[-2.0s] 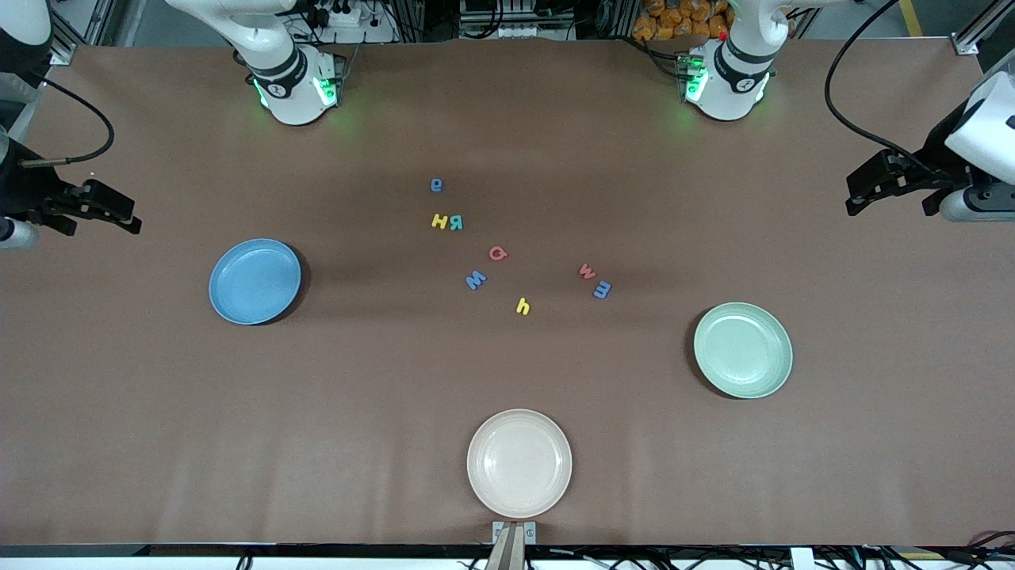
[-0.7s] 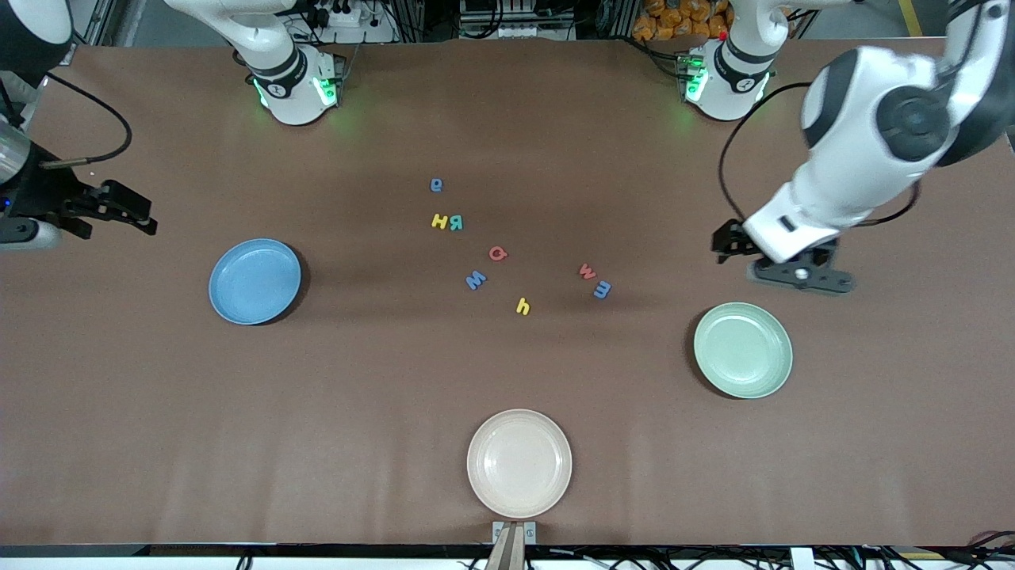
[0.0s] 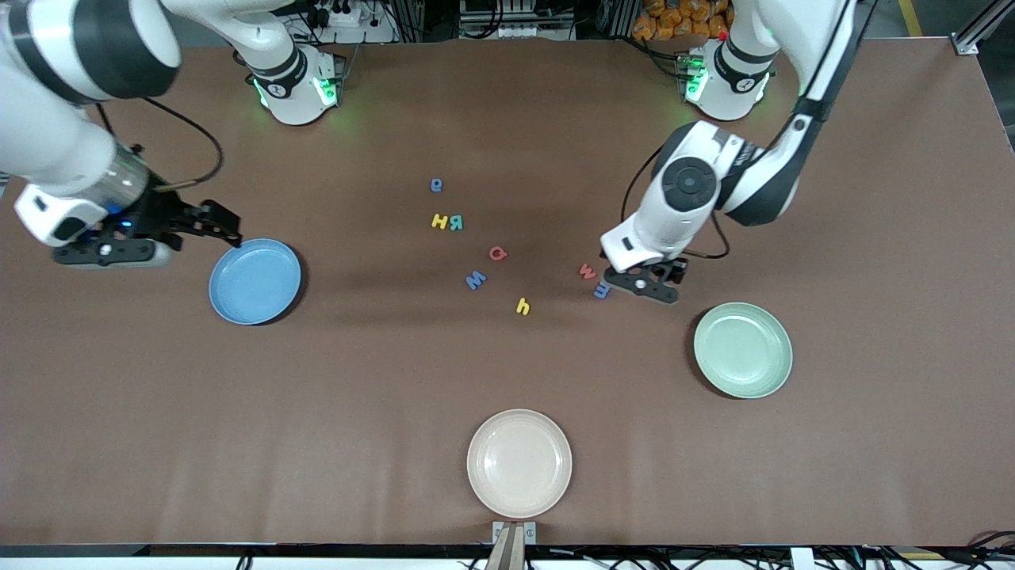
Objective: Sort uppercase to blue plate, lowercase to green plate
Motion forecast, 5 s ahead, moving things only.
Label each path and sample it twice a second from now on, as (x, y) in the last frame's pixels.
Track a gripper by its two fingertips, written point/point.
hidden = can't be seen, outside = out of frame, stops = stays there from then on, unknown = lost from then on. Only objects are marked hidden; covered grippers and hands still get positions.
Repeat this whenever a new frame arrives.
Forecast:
blue lowercase letter m: (601, 290) hidden hidden hidden hidden hidden hidden hidden (731, 355) hidden (720, 353)
robot's left gripper: (613, 266)/(656, 280) (588, 276)/(624, 290) (594, 285)/(627, 296) (594, 284)/(624, 295) (589, 284)/(617, 293) (595, 288)/(614, 294) (610, 302)/(621, 305) (712, 339)/(725, 341) (737, 349)/(755, 351) (693, 326)/(739, 333) (602, 282)/(646, 279)
robot's right gripper: (184, 245)/(239, 243) (275, 251)/(323, 251) (338, 243)/(380, 246) (382, 232)/(420, 242) (398, 232)/(431, 242) (411, 225)/(442, 235) (413, 223)/(443, 233) (417, 223)/(446, 232) (427, 216)/(455, 223) (430, 219)/(452, 225) (426, 224)/(445, 230)

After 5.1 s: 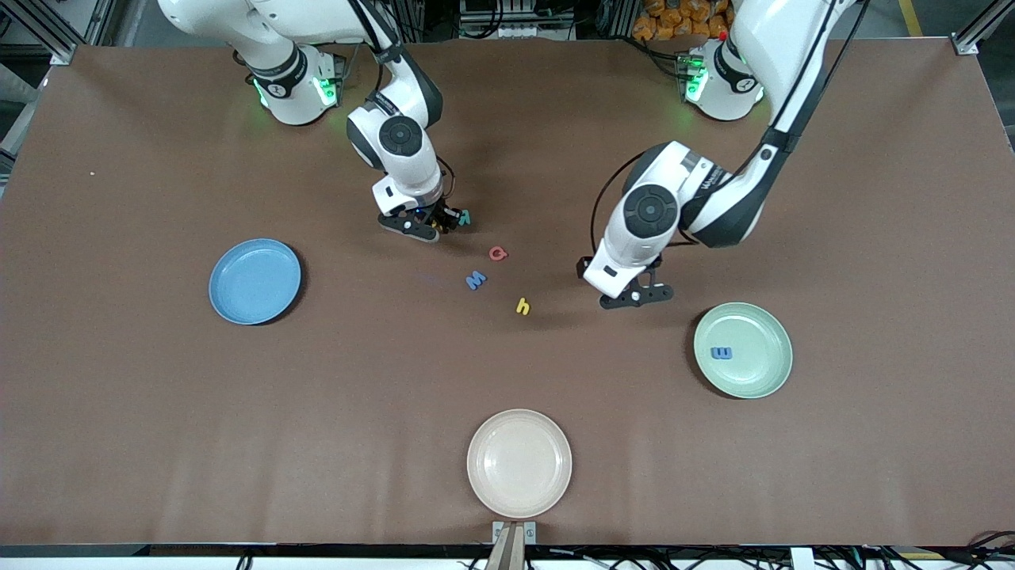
yellow uppercase letter H: (439, 222) (439, 222) (439, 222) (439, 222) (433, 225) (357, 260) (320, 274) hidden hidden (265, 304) hidden
robot's left gripper: (591, 276)/(635, 269) (580, 274)/(616, 258) (572, 275)/(605, 258) (574, 275)/(604, 259) (574, 275)/(596, 264) (586, 282)/(596, 277) (653, 314)/(666, 309) (753, 335)/(767, 332) (746, 340)/(777, 334) (673, 334)/(719, 330) (576, 293)/(622, 295)
robot's right gripper: (427, 224)/(445, 230) (432, 220)/(450, 225) (435, 221)/(449, 225) (435, 222)/(447, 225) (426, 226)/(439, 229) (363, 255)/(377, 255) (279, 281)/(294, 279) (246, 298)/(261, 295) (246, 303)/(266, 299) (241, 305)/(273, 299) (295, 281)/(328, 279)

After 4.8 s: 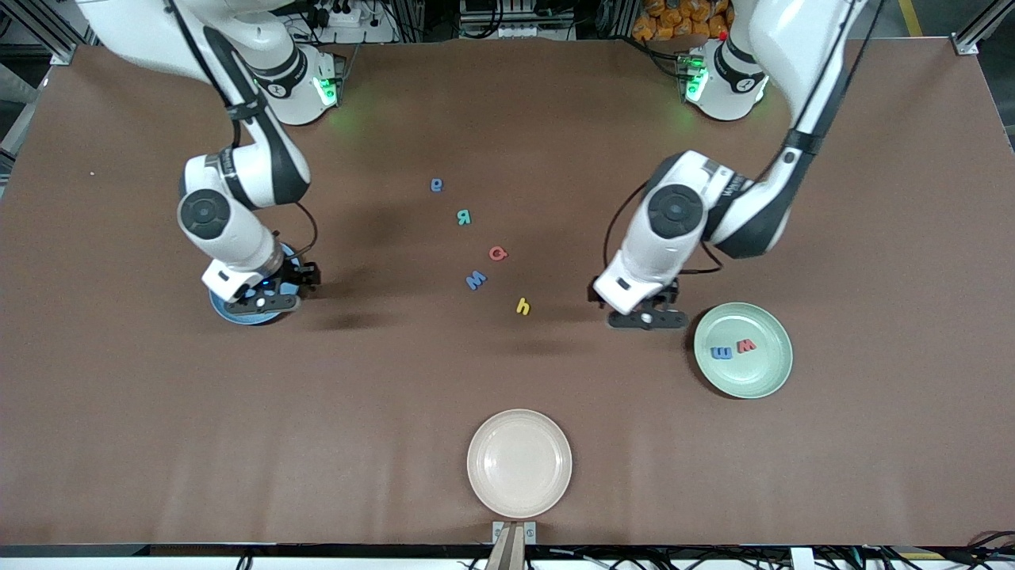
yellow lowercase letter h: (522, 306) (522, 306) hidden hidden hidden hidden hidden hidden hidden hidden (741, 361)
robot's left gripper: (603, 305)/(649, 305) (529, 285)/(572, 289) (513, 303)/(555, 307) (507, 305)/(543, 309) (510, 305)/(541, 309) (521, 311)/(532, 313) (599, 351)/(612, 351) (734, 370)/(748, 371) (799, 364)/(812, 365) (750, 362)/(764, 361) (737, 364)/(775, 362)
robot's right gripper: (277, 291)/(309, 287) (332, 263)/(365, 262) (369, 245)/(403, 242) (399, 231)/(432, 228) (435, 218)/(466, 214) (446, 218)/(475, 212) (451, 217)/(477, 211) (455, 219)/(476, 213) (456, 220)/(475, 215) stops

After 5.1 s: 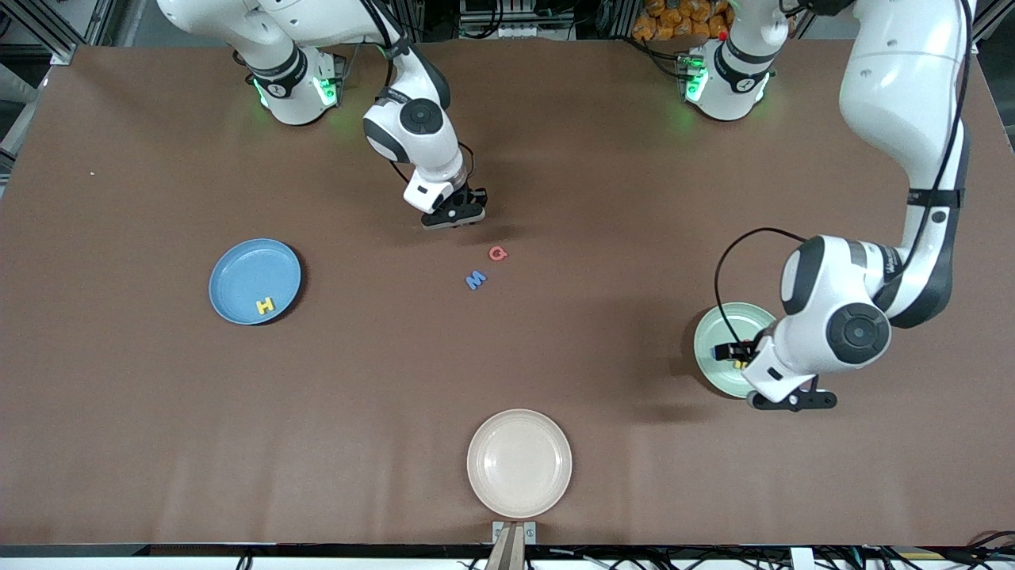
robot's left gripper: (726, 356)/(773, 354) (695, 329)/(745, 325) (675, 297)/(727, 293) (650, 265)/(702, 264) (604, 253)/(654, 253) (511, 218)/(556, 219) (457, 204)/(499, 203) (428, 202)/(467, 200) (425, 194)/(463, 193) (424, 185)/(460, 185) (421, 183)/(454, 184)
robot's right gripper: (454, 225)/(471, 221) (455, 225)/(469, 222) (456, 225)/(468, 223) (442, 238)/(453, 235) (380, 270)/(392, 265) (292, 293)/(304, 286) (227, 287)/(239, 280) (225, 273)/(243, 263) (236, 271)/(258, 260) (274, 273)/(297, 265) (306, 281)/(329, 275)

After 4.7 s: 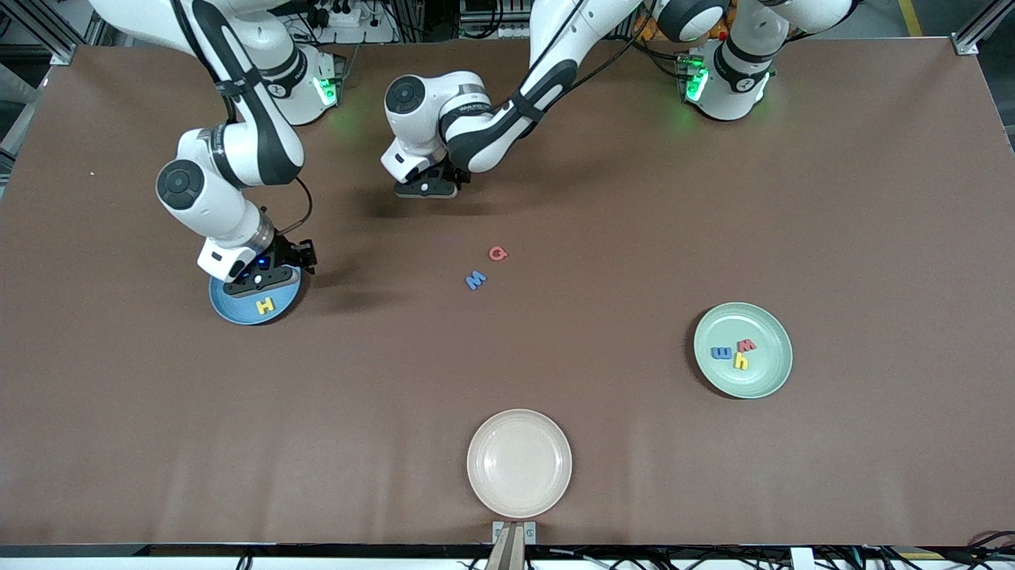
robot's left gripper: (422, 184)/(457, 185) (422, 181)/(453, 182) (426, 182)/(451, 183) (430, 183)/(444, 184) (433, 184)/(444, 184) (467, 180)/(479, 181) (569, 225)/(583, 226) (706, 289)/(720, 290) (752, 331)/(766, 331) (753, 346)/(784, 348) (772, 334)/(830, 339)
robot's right gripper: (287, 276)/(310, 270) (322, 282)/(345, 278) (335, 290)/(353, 287) (342, 300)/(376, 294) (343, 307)/(384, 297) (359, 311)/(399, 294) (423, 304)/(459, 282) (452, 293)/(487, 273) (460, 291)/(492, 271) stops

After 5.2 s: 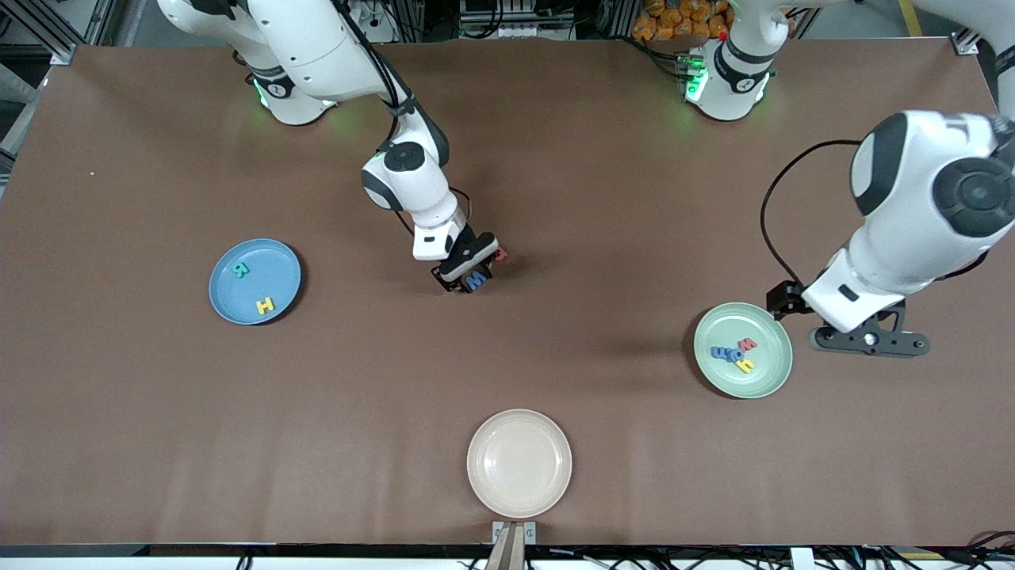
blue uppercase letter M: (474, 280) (474, 280) (473, 282) (457, 296) (396, 326) (347, 300) (298, 275) (266, 258) hidden (266, 258) (266, 258)
robot's left gripper: (778, 315)/(839, 320) (809, 262)/(874, 264) (835, 210)/(905, 211) (858, 200)/(928, 198) stops
robot's right gripper: (467, 292)/(488, 277) (472, 291)/(487, 280) (473, 291)/(487, 280) (455, 307)/(469, 296) (389, 336)/(404, 325) (288, 338)/(304, 326) (248, 292)/(265, 282) (257, 267)/(276, 256) (258, 271)/(289, 253) (349, 256)/(382, 244) (399, 239)/(431, 236)

